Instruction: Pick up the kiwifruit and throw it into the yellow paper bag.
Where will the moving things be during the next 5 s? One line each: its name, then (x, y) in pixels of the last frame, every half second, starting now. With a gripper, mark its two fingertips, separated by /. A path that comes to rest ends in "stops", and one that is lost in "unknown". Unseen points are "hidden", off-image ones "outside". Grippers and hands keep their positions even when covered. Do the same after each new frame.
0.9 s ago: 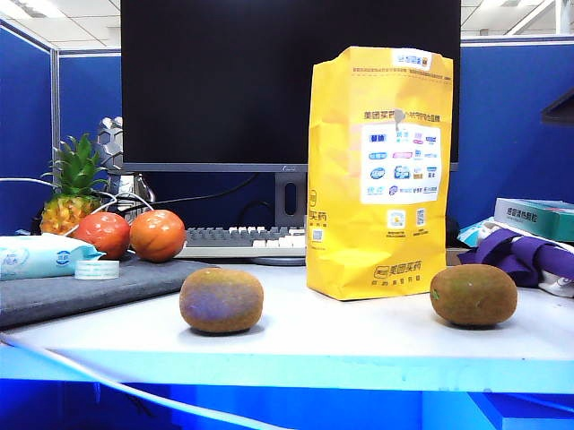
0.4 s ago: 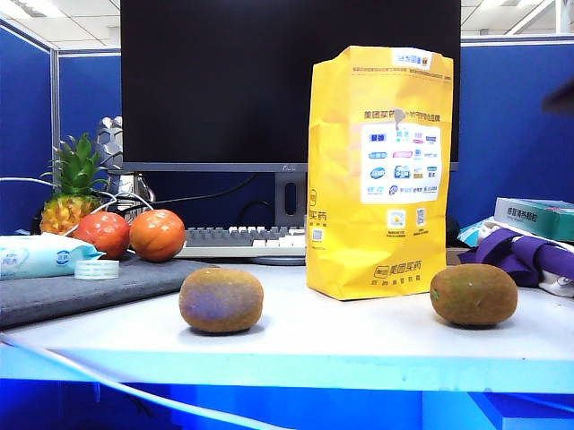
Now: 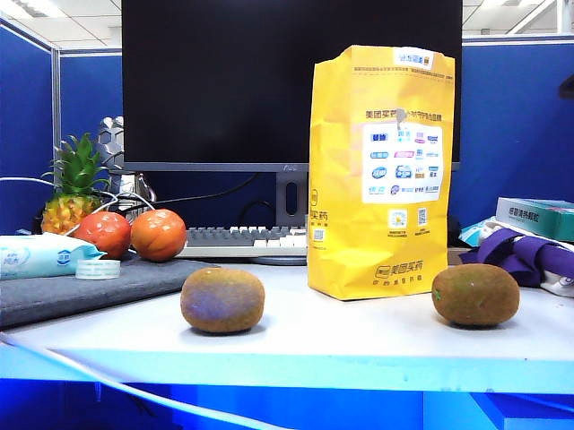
brown kiwifruit: (474, 295) (474, 295) (474, 295) (474, 295) (463, 296) (461, 296) (442, 293) (442, 283) (428, 241) hidden (395, 0)
robot's left gripper: outside (15, 55)/outside (50, 84)/(90, 13) (50, 84)/(89, 15) (51, 84)/(90, 15) (51, 84)/(90, 15) (51, 84)/(90, 15) (51, 84)/(90, 15) (57, 75)/(93, 6) outside (89, 14)/outside
robot's right gripper: (572, 86)/outside (491, 139)/(566, 145) (456, 247)/(520, 247) (445, 262)/(508, 267) (443, 294)/(507, 303) (442, 310)/(505, 319) (417, 286)/(475, 298) (416, 293)/(464, 303) (400, 234)/(439, 257) outside outside

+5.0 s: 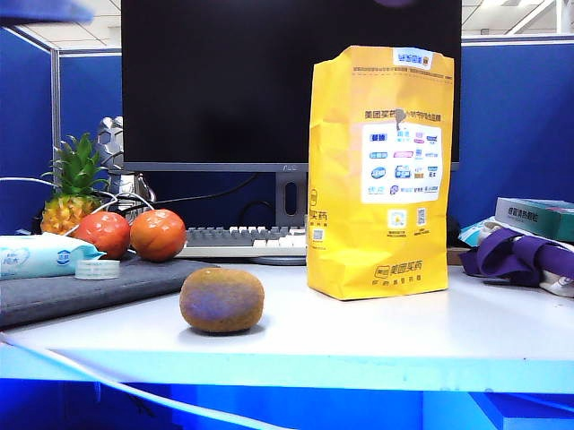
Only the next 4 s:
brown kiwifruit: (395, 0) (398, 35) hidden hidden hidden hidden hidden hidden hidden
robot's left gripper: (87, 16)/outside (76, 30)/outside outside outside outside outside outside outside unknown
robot's right gripper: outside (375, 8)/(412, 18) outside outside (515, 57)/outside (521, 84)/outside (549, 100)/outside (566, 104)/outside unknown

